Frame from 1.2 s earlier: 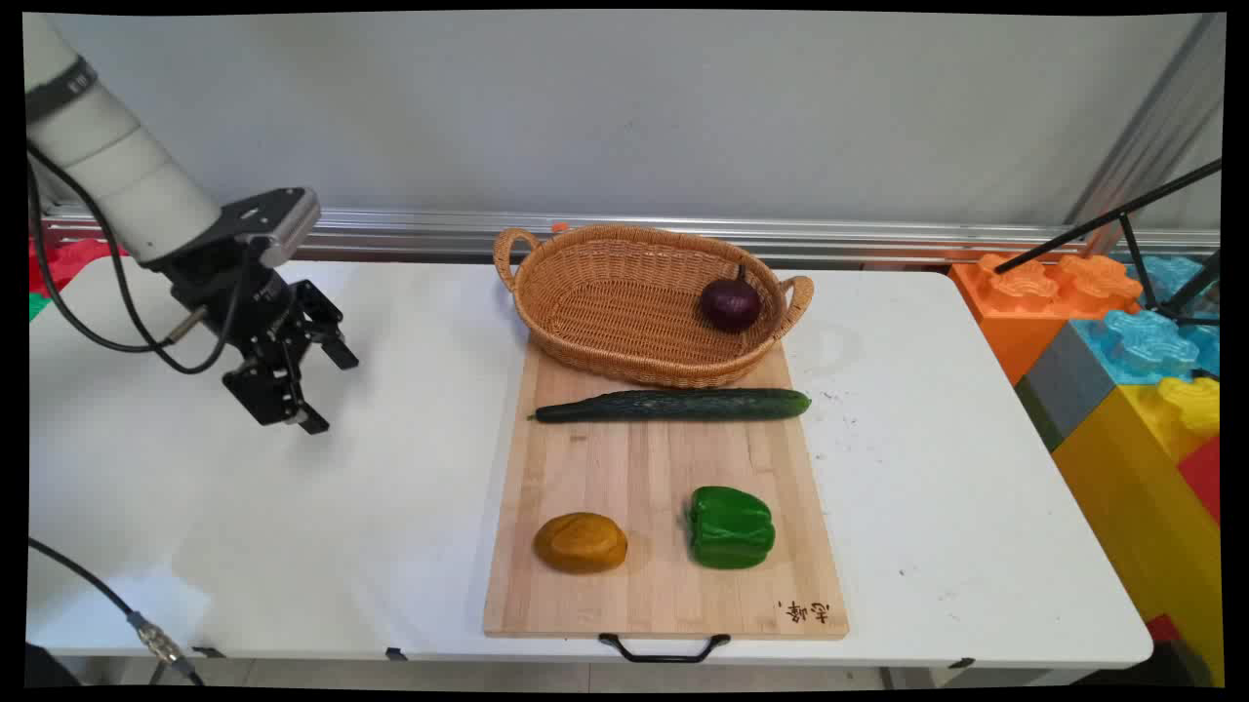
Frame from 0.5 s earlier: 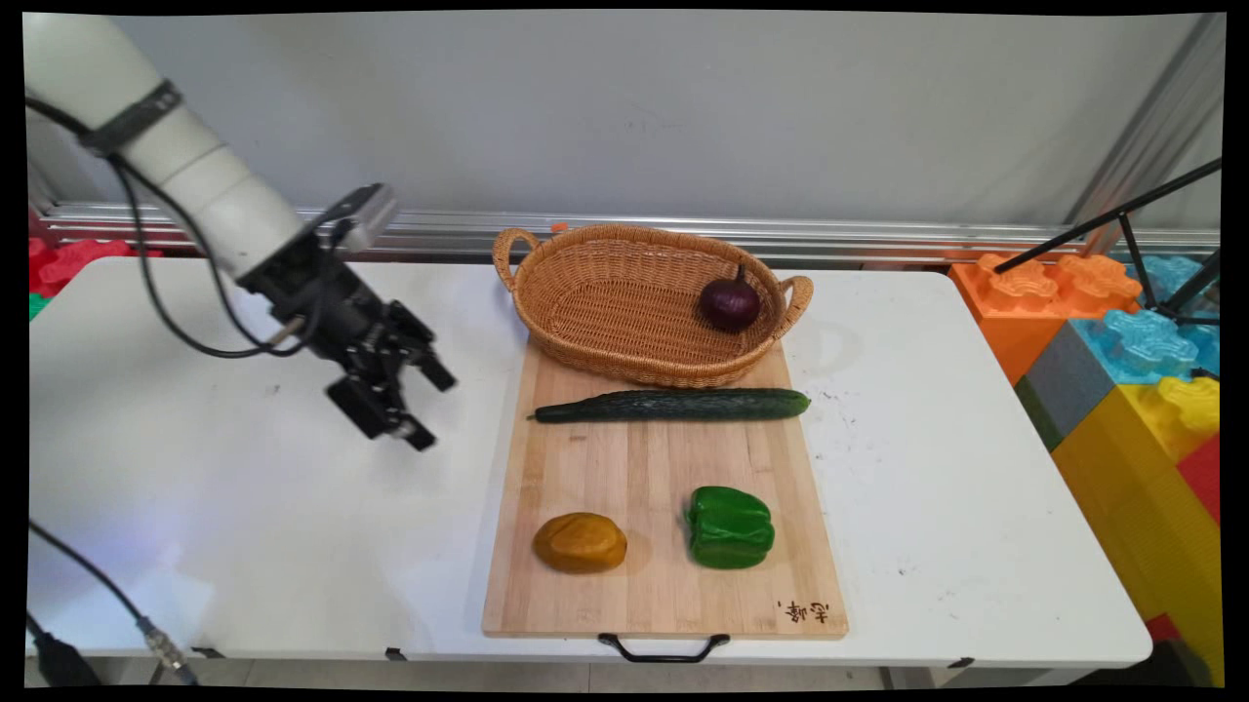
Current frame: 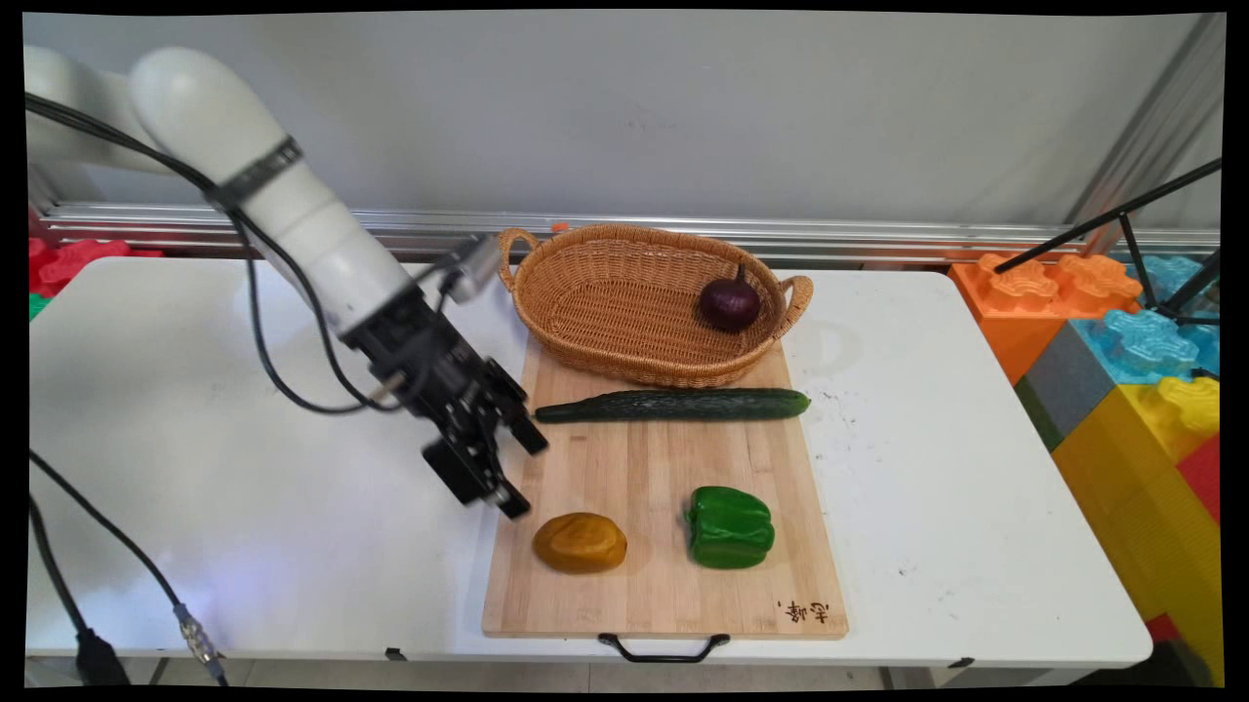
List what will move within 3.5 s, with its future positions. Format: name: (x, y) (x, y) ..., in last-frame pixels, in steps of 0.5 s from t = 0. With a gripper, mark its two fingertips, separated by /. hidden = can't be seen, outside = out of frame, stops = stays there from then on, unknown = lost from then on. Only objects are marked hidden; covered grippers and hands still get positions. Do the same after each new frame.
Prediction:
yellow-brown potato: (580, 542) (580, 542) (580, 542) (574, 521) (576, 445) (590, 325) (590, 280) (582, 277)
robot gripper: (519, 511)/(541, 447) (550, 546)/(572, 479) (581, 580)/(603, 510) (583, 555)/(596, 498) (586, 474)/(591, 423) (605, 349)/(597, 306) (610, 296)/(595, 260) (605, 285)/(589, 253)

